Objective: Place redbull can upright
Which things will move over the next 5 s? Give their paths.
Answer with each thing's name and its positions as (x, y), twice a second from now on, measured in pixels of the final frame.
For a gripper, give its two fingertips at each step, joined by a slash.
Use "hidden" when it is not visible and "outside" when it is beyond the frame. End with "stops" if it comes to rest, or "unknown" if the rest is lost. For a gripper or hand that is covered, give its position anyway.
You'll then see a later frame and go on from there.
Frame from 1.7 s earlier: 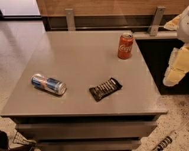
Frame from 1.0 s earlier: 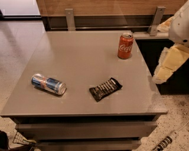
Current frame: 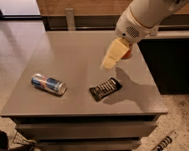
robot gripper: (104, 70)/(119, 34) (86, 74)/(104, 36) (76, 74)/(97, 37) (67, 73)/(92, 37) (53, 74)/(82, 42) (41, 77)/(73, 48) (34, 83)/(66, 54) (35, 88)/(67, 61) (38, 92)/(71, 66) (36, 94)/(69, 68) (41, 93)/(67, 70)

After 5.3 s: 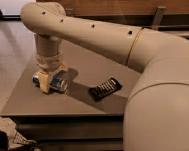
blue and silver Red Bull can: (50, 82) (52, 78) (50, 81) (50, 78) (53, 69) (55, 61) (57, 58) (56, 58) (54, 58) (50, 61) (47, 65)
robot gripper: (46, 92)/(66, 70) (50, 87)/(62, 73) (47, 89)/(58, 76) (48, 86)/(58, 73) (51, 78)/(60, 66) (53, 71)/(59, 59) (55, 68)/(58, 55) (53, 67)/(57, 54) (51, 66)/(55, 53) (46, 69)/(51, 57) (42, 72)/(48, 60)

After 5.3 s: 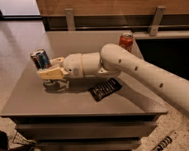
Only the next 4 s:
blue and silver Red Bull can: (44, 68) (45, 70) (45, 72) (45, 73) (45, 75) (46, 76) stops
robot gripper: (39, 74)/(45, 63) (39, 76)/(45, 64) (39, 78)/(45, 66) (39, 80)/(45, 67) (40, 82)/(46, 69) (40, 84)/(46, 71) (39, 86)/(46, 70) (38, 90)/(46, 69) (37, 93)/(45, 68)

